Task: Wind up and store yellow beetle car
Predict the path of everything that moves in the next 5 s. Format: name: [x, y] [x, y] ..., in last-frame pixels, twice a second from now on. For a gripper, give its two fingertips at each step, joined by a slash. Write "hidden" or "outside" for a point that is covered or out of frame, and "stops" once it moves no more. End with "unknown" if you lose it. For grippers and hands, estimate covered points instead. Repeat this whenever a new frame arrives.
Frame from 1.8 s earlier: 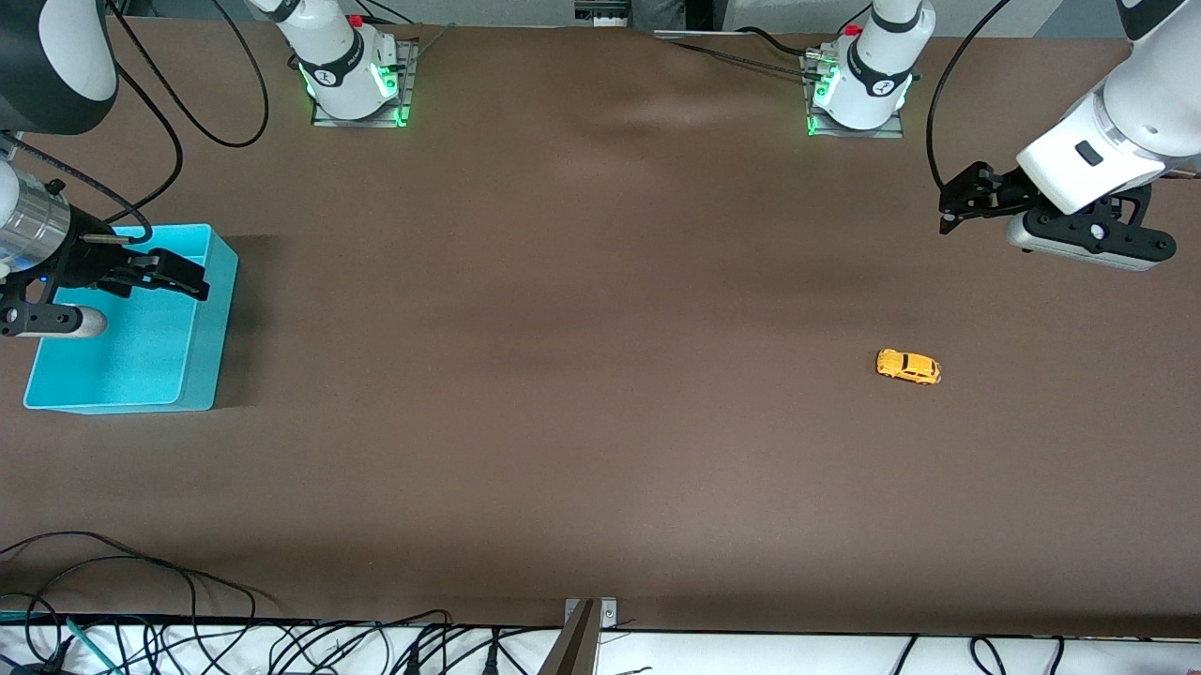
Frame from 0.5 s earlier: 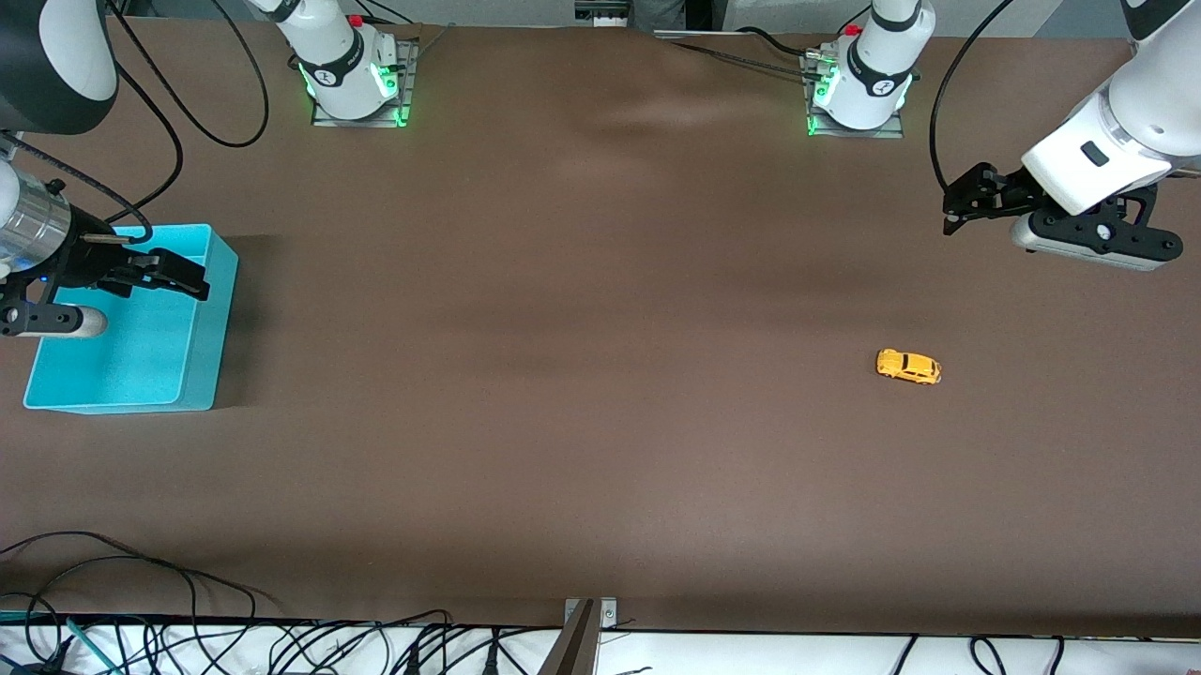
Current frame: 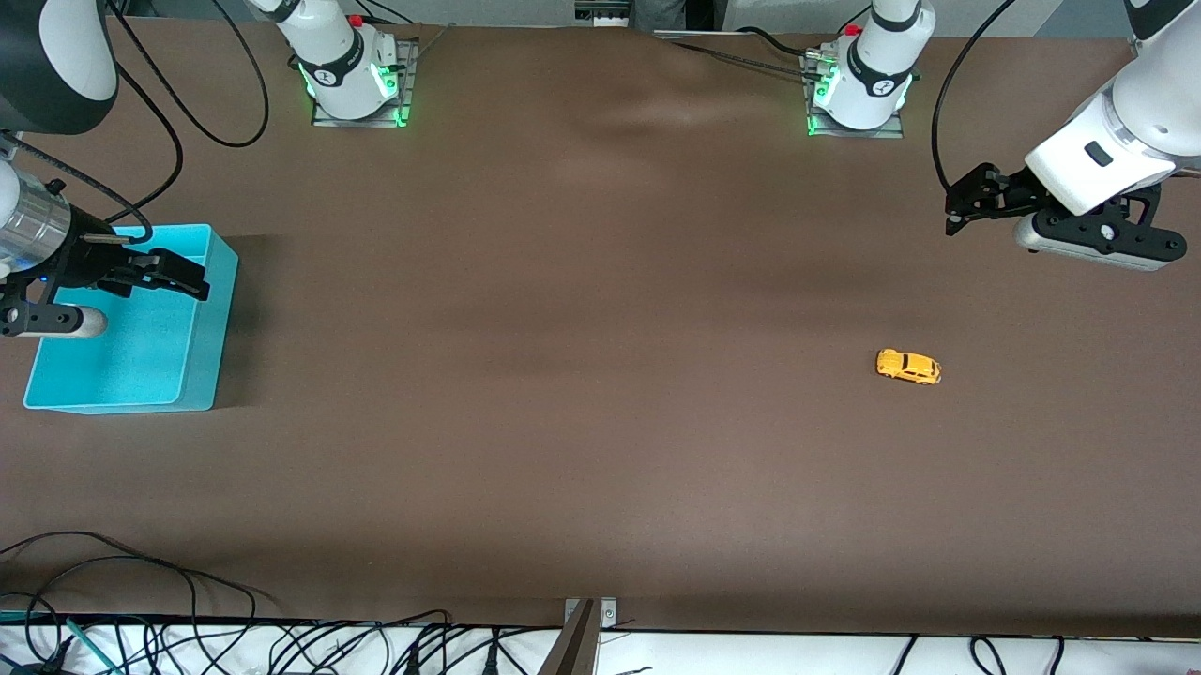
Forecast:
robot's left gripper: [952, 227]/[1027, 242] [952, 227]/[1027, 242] [953, 227]/[1028, 242] [954, 224]/[1029, 239] [963, 226]/[1038, 241] [972, 237]/[1040, 267] [971, 268]/[1017, 319] [945, 299]/[969, 353] [921, 320]/[925, 369] [923, 337]/[926, 383] [915, 338]/[918, 383]
robot's right gripper: [132, 290]/[202, 292] [132, 290]/[202, 292] [132, 290]/[202, 292] [132, 290]/[202, 292] [134, 290]/[204, 292] [138, 284]/[207, 286] [138, 284]/[207, 287] [118, 283]/[188, 289] [105, 275]/[177, 280] stops

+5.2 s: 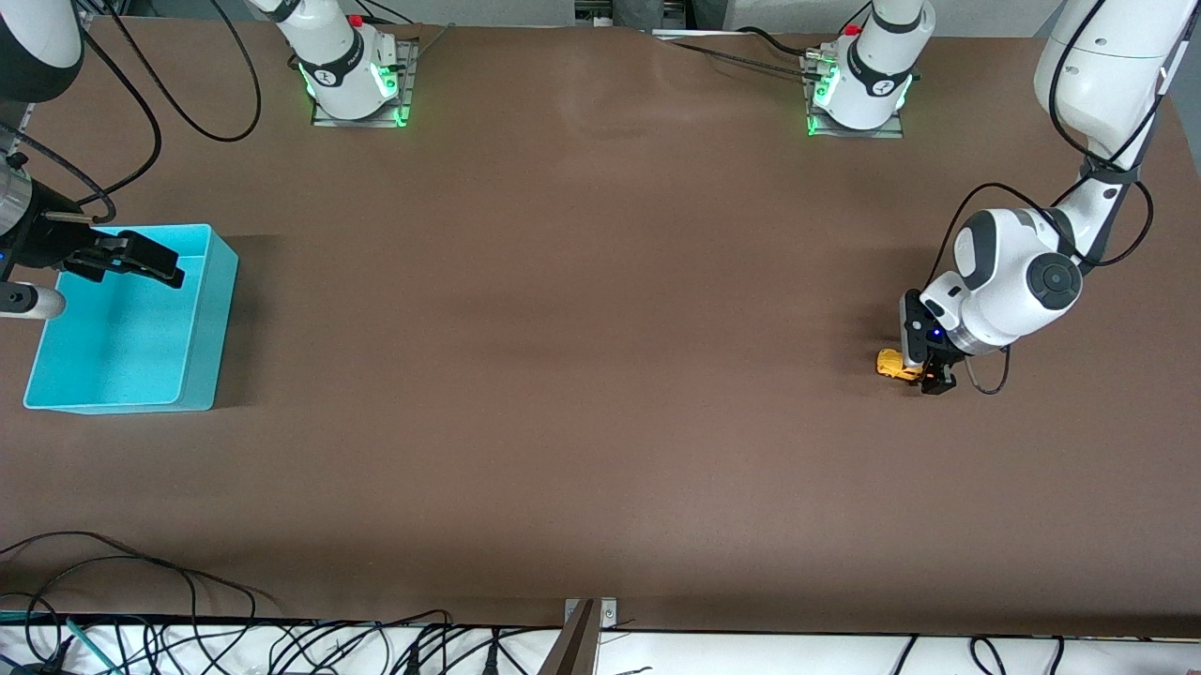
yellow beetle toy car: [908, 367] [906, 364] [906, 364] [915, 364] [964, 366] [1007, 362] [998, 360] [970, 357] [774, 349] [507, 345] [254, 345]
robot's left gripper: [913, 340]/[917, 383] [911, 353]/[913, 375] [911, 353]/[913, 375] [919, 353]/[921, 375] [969, 355]/[973, 376] [1012, 351]/[1016, 373] [1024, 351]/[1029, 373] [1027, 334]/[1031, 381] [1049, 317]/[1054, 367] [1082, 302]/[1094, 356] [1085, 290]/[1114, 347]

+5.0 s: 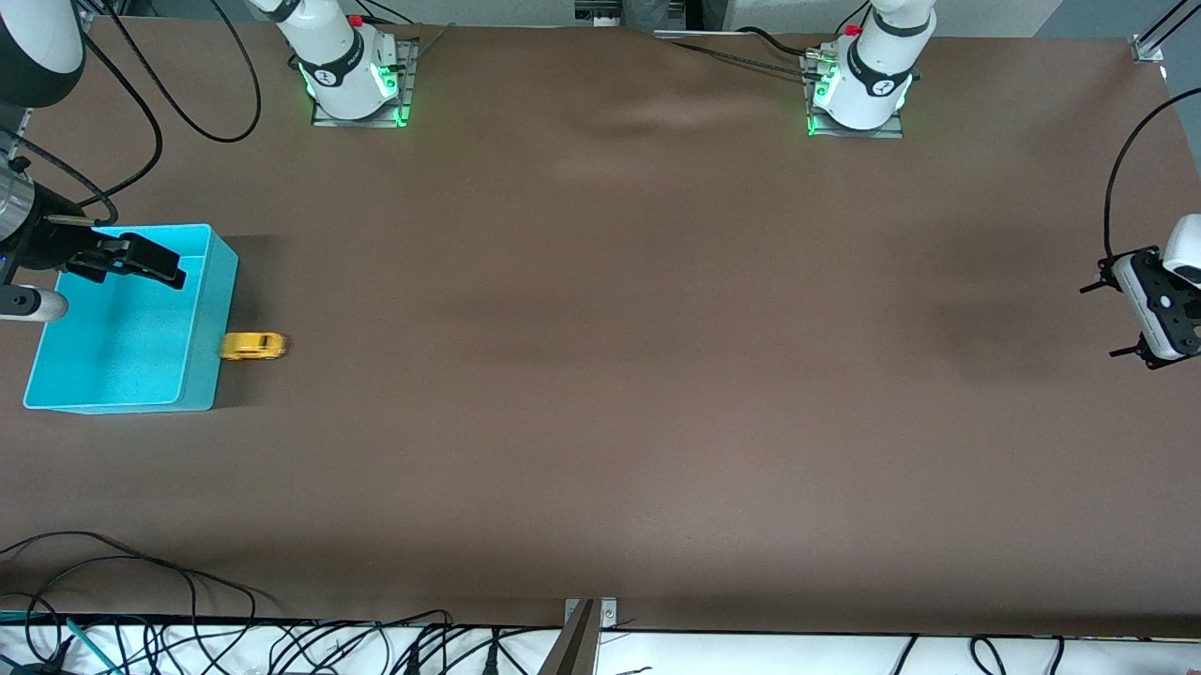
robot's left gripper: [1088, 293]/[1115, 350] [1038, 257]/[1078, 313] [975, 233]/[1030, 277] [973, 252]/[1038, 288] [985, 273]/[1053, 300] [979, 248]/[1051, 261] [967, 231]/[1040, 244] stops
robot's right gripper: [106, 276]/[178, 281] [115, 279]/[186, 283] [155, 303]/[219, 277] [202, 347]/[238, 297] [213, 366]/[234, 314] [236, 373]/[252, 325] [242, 362]/[256, 316] [249, 359]/[263, 314] [259, 348]/[266, 327] [258, 352]/[267, 331] [204, 345]/[215, 321]

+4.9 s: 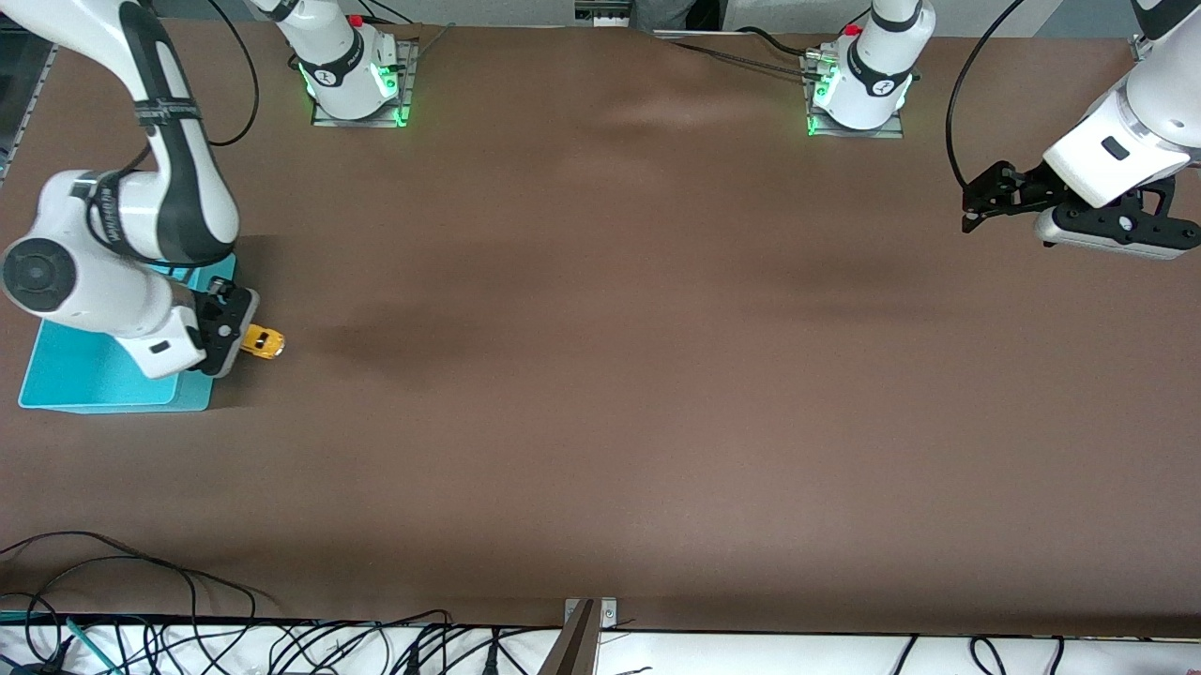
yellow beetle toy car: [253, 339] [185, 330] [135, 323] [148, 326] [156, 324] [160, 319] [161, 318] [161, 324] stops
robot's right gripper: [232, 346]/[242, 322] [121, 331]/[134, 308] [115, 330]/[127, 308] [133, 331]/[143, 311] [137, 330]/[147, 310] [158, 323]/[167, 303] [160, 323]/[169, 304] [156, 331]/[164, 311] [153, 337]/[161, 317] [149, 345]/[162, 312] [117, 371]/[141, 324]

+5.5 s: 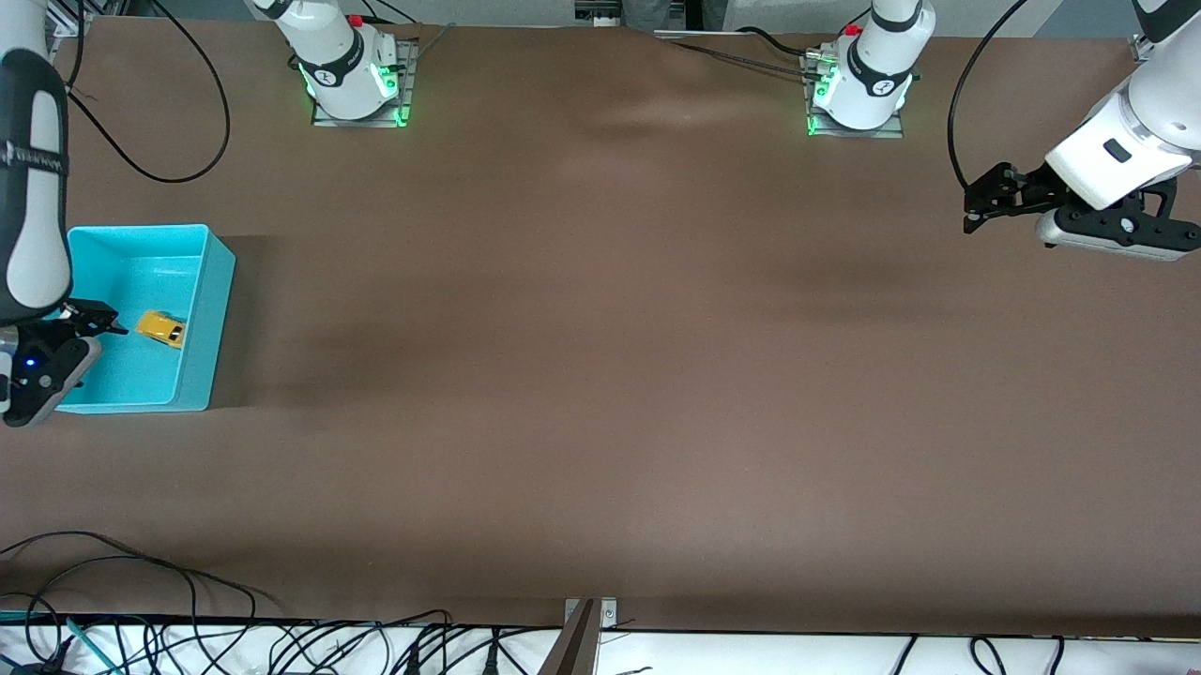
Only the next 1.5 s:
robot's right gripper: [80, 378]/[122, 330] [56, 330]/[122, 293] [59, 287]/[137, 278] [78, 260]/[154, 256]

